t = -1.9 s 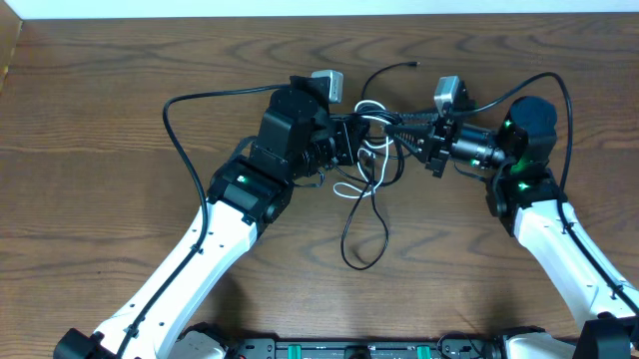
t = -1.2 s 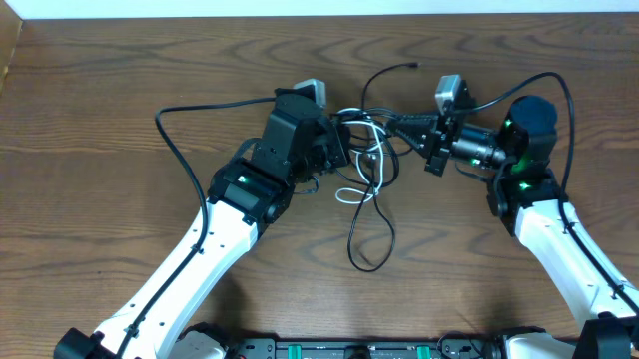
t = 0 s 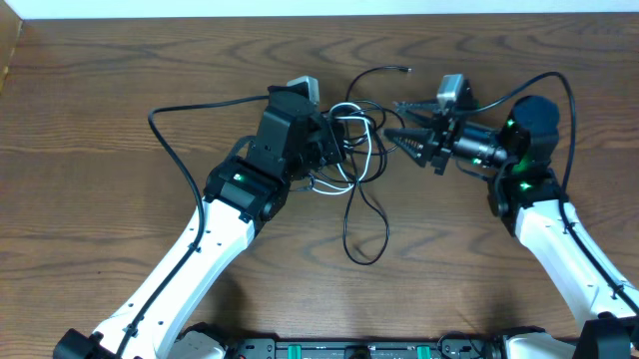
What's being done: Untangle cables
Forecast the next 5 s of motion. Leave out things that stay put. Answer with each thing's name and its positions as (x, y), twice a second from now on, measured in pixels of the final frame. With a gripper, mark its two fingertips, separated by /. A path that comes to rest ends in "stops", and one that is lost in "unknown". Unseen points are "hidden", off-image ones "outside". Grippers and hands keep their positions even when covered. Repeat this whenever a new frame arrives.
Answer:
white cable: (345, 152) (356, 153) (360, 153) (363, 156) (365, 159) (366, 162) (364, 168) (360, 171) (373, 166) (381, 161) (374, 161)
long black cable: (363, 179) (369, 180) (372, 181) (375, 182) (381, 184) (382, 185) (380, 188) (378, 189) (389, 183) (400, 175) (394, 179)
short black cable: (356, 135) (363, 134) (364, 134) (366, 135) (367, 138) (365, 141) (363, 143) (361, 143) (367, 139) (371, 132) (367, 132)
robot's left gripper: (342, 127)/(344, 127) (359, 131)/(360, 131) (372, 134)/(374, 134) (375, 136)/(377, 136) (380, 139)/(381, 139) (380, 140)/(381, 140) (388, 153)/(390, 154) (391, 156)/(392, 157) (392, 158)/(393, 158) (385, 160)/(387, 161) (365, 149)/(366, 150)
robot's right gripper: (384, 132)/(393, 112) (375, 137)/(383, 117) (381, 126)/(385, 120) (379, 131)/(391, 111) (389, 117)/(389, 117) (390, 120)/(395, 115) (383, 128)/(397, 109) (378, 137)/(391, 113) (379, 129)/(396, 102) (383, 120)/(403, 98) (376, 135)/(392, 106)

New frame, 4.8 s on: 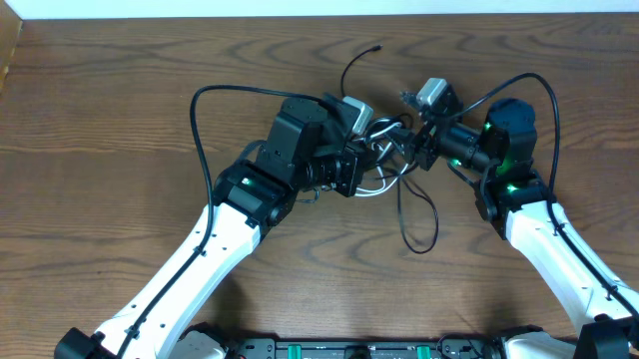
white cable: (379, 160) (367, 163) (361, 165) (357, 164) (364, 155) (352, 165) (353, 170) (358, 181) (363, 182) (362, 180) (352, 173)
long black cable: (397, 177) (389, 183) (385, 185) (377, 185) (376, 181) (372, 188) (374, 191) (385, 197) (392, 199) (392, 199) (378, 194)
short black cable: (369, 131) (363, 133) (359, 134) (356, 134) (358, 133) (355, 135) (357, 137) (366, 142) (372, 146) (371, 146) (361, 143)
robot's left gripper: (374, 154)/(376, 155) (362, 147)/(364, 148) (377, 157)/(379, 159) (377, 156)/(378, 157) (354, 141)/(355, 142) (350, 140)/(352, 140) (362, 147)/(364, 147) (378, 156)/(380, 157) (388, 160)/(390, 162) (371, 144)/(373, 145) (335, 132)/(337, 132)
robot's right gripper: (379, 126)/(399, 100) (379, 129)/(383, 122) (375, 141)/(386, 116) (381, 131)/(381, 131) (405, 118)/(405, 118) (498, 119)/(498, 119) (439, 127)/(463, 110) (406, 165)/(418, 125) (393, 159)/(399, 137) (398, 145)/(398, 145) (398, 147)/(398, 147)

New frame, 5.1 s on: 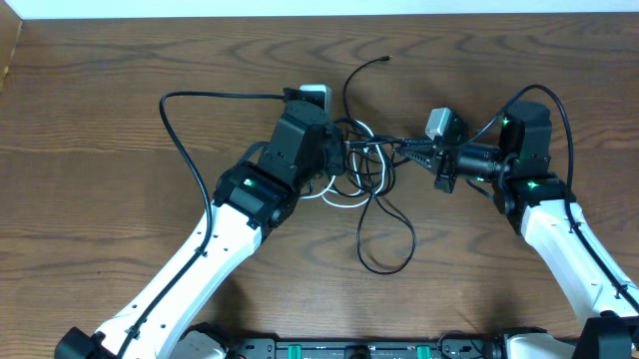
white cable: (349, 172) (352, 160) (336, 166) (347, 164) (362, 163) (375, 152) (347, 172) (335, 178) (342, 170) (340, 165) (332, 161)
long black cable: (374, 193) (376, 175) (361, 182) (370, 182) (382, 180) (400, 149) (354, 188) (332, 210) stops
short black cable: (359, 142) (359, 131) (349, 133) (350, 133) (358, 132) (365, 134) (347, 160) (339, 168) (343, 161) (341, 158) (333, 156)
robot's left gripper: (333, 133)/(335, 133) (333, 133)/(335, 134) (342, 132)/(343, 132) (362, 131)/(364, 131) (387, 136)/(388, 137) (380, 144)/(382, 145) (328, 150)/(330, 151) (322, 138)/(324, 139) (330, 119)/(332, 120) (309, 116)/(311, 117) (285, 119)/(287, 119)
robot's right gripper: (399, 146)/(399, 146) (440, 125)/(441, 125) (427, 132)/(465, 118) (394, 157)/(415, 124) (398, 130)/(440, 113) (454, 116)/(503, 118) (509, 117)/(556, 132) (445, 130)/(481, 119) (390, 162)/(406, 131) (376, 169)/(390, 135) (376, 153)/(394, 119)

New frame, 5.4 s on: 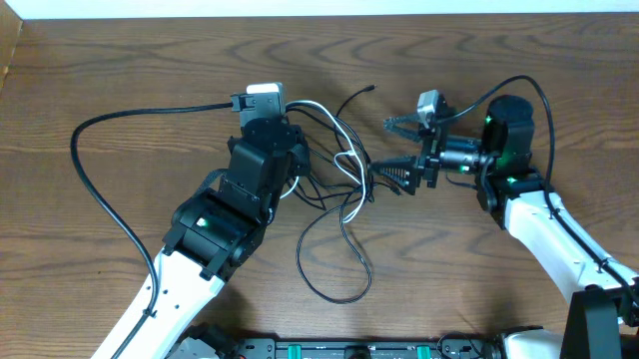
white cable: (332, 161) (344, 156) (351, 143) (372, 135) (336, 152) (302, 151) (272, 159) (271, 166) (282, 172) (262, 165) (262, 172)
long black cable: (334, 205) (347, 191) (386, 149) (427, 131) (439, 147) (439, 170) stops
short black cable: (333, 156) (343, 145) (359, 135) (369, 139) (321, 156) (289, 160) (283, 169) (304, 173) (329, 173) (324, 166) (324, 166)
robot's left gripper: (284, 119)/(286, 119) (332, 106)/(334, 107) (341, 118)/(343, 119) (311, 137)/(313, 138) (231, 132)/(234, 132) (177, 144)/(179, 144) (172, 144)/(174, 143) (198, 132)/(201, 132) (231, 131)/(244, 129) (244, 140)/(293, 137) (234, 140)/(285, 135)
robot's right gripper: (371, 166)/(381, 129) (355, 157)/(381, 130) (434, 100)/(484, 102) (536, 101)/(586, 123) (577, 120)/(626, 148) (581, 124)/(629, 153) (512, 132)/(560, 133) (464, 173)/(496, 147) (461, 175)/(490, 144) stops

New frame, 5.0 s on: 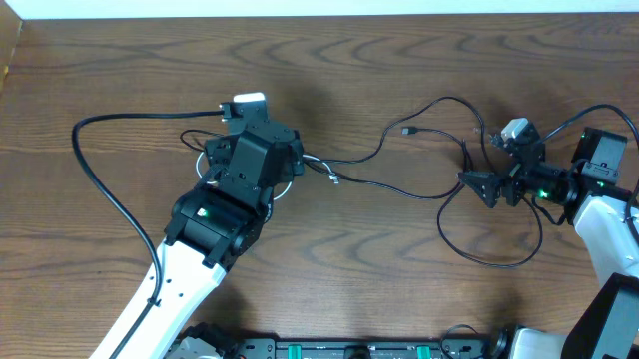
white cable: (262, 172) (268, 176) (272, 178) (272, 178) (272, 178) (272, 178) (272, 178) (272, 178) (268, 178) (281, 161) (340, 125)
short black cable: (324, 166) (328, 172) (329, 177) (329, 177) (329, 177) (329, 177) (329, 177) (329, 177) (329, 176) (331, 169) (342, 142)
robot's left gripper: (234, 140)/(285, 135) (171, 169)/(217, 144) (168, 174)/(212, 149) stops
robot's right gripper: (462, 173)/(491, 142) (424, 170)/(446, 134) (362, 198)/(369, 151) (338, 187)/(340, 148) (322, 195)/(322, 158) (312, 195)/(311, 160) (303, 202)/(298, 168) (292, 203)/(284, 171) (289, 175)/(289, 175) (322, 95)/(322, 95) (462, 8)/(462, 8)

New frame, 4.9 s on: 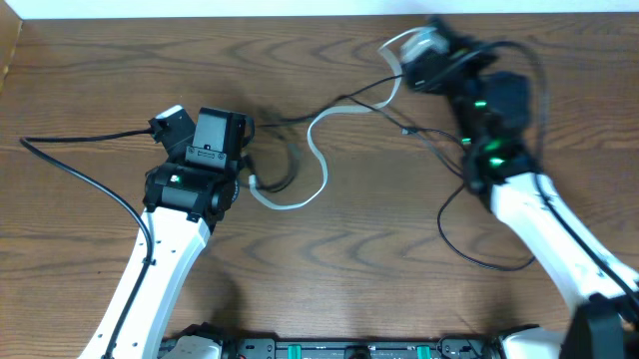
white cable: (334, 125) (362, 127) (386, 129) (395, 127) (404, 125) (446, 104) (463, 95) (470, 102) (476, 101) (474, 100) (471, 98)
long black cable: (434, 165) (442, 170) (448, 175) (451, 175) (454, 176) (458, 177) stops
short black cable: (339, 142) (353, 142) (364, 141) (366, 140) (368, 138) stops
robot's left gripper: (168, 174)/(212, 149) (168, 174)/(212, 149) (168, 174)/(212, 149) (168, 174)/(212, 149) (168, 174)/(212, 149) (168, 174)/(212, 149) (168, 174)/(212, 149) (168, 174)/(212, 149) (168, 174)/(212, 149) (171, 174)/(216, 150) (228, 165)/(273, 156)
robot's right gripper: (443, 16)/(443, 16) outside (399, 53)/(399, 53) (488, 19)/(488, 19) (486, 5)/(486, 5) (536, 9)/(536, 9) outside (620, 3)/(620, 3) (627, 22)/(627, 22) (599, 38)/(599, 38) (587, 40)/(587, 40)

